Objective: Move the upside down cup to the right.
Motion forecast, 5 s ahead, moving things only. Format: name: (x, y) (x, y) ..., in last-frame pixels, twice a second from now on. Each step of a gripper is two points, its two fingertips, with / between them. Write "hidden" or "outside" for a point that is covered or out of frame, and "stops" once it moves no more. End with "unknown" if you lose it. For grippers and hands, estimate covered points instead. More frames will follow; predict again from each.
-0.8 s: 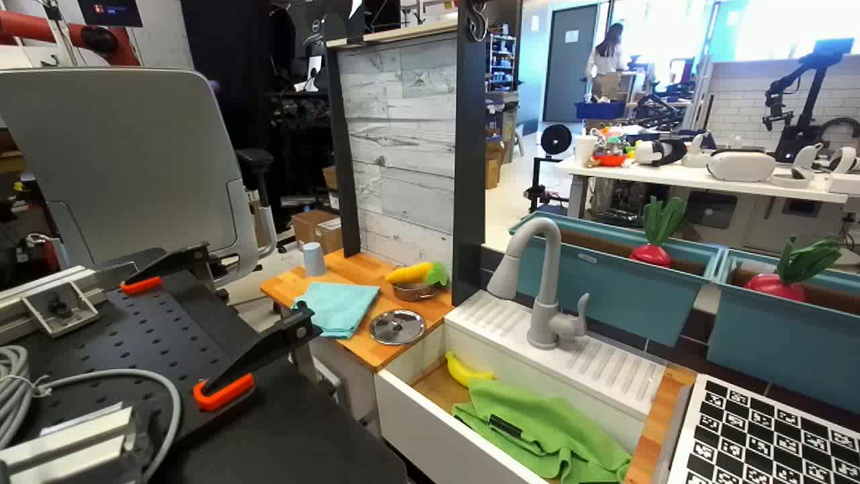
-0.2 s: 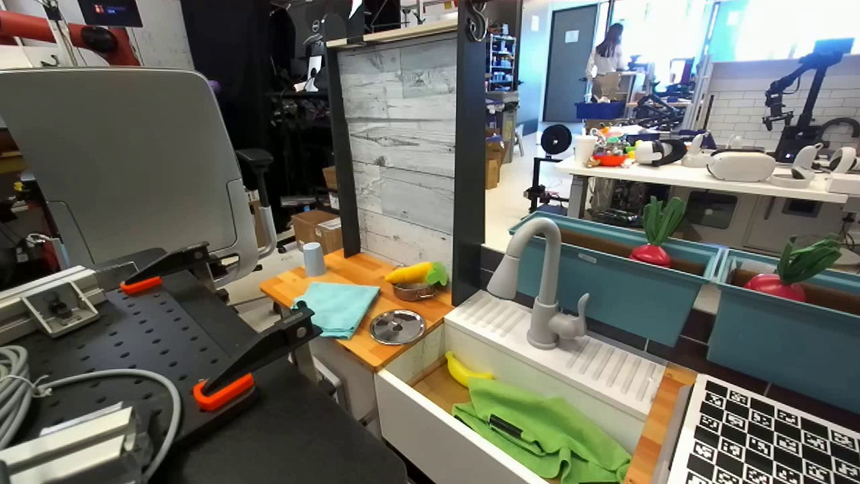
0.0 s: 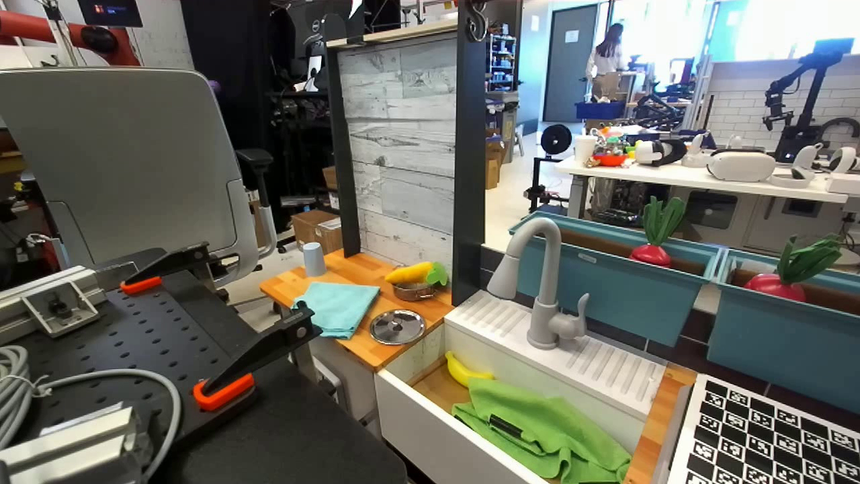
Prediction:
gripper: outside outside outside outside (202, 2)/(194, 26) (233, 118)/(223, 122) (248, 172)/(239, 172) (255, 179)/(245, 179) (273, 186)/(269, 181) (283, 211)/(281, 203) (293, 236)/(294, 224)

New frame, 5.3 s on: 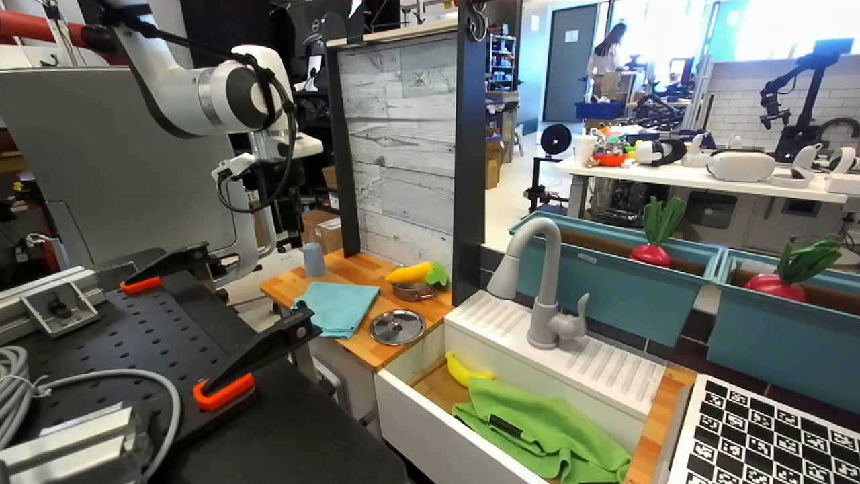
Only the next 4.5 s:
light blue cup: (313, 259) (313, 259) (313, 259) (310, 258) (314, 258) (333, 262) (354, 267) (365, 271) stops
gripper: (298, 245)/(300, 232) (301, 252)/(303, 238) (311, 256)/(312, 243) (312, 256)/(312, 249) (311, 256)/(310, 249) (333, 260)/(333, 254) (355, 266)/(355, 259) (367, 271)/(368, 263) (361, 268)/(362, 256) (358, 266)/(358, 250)

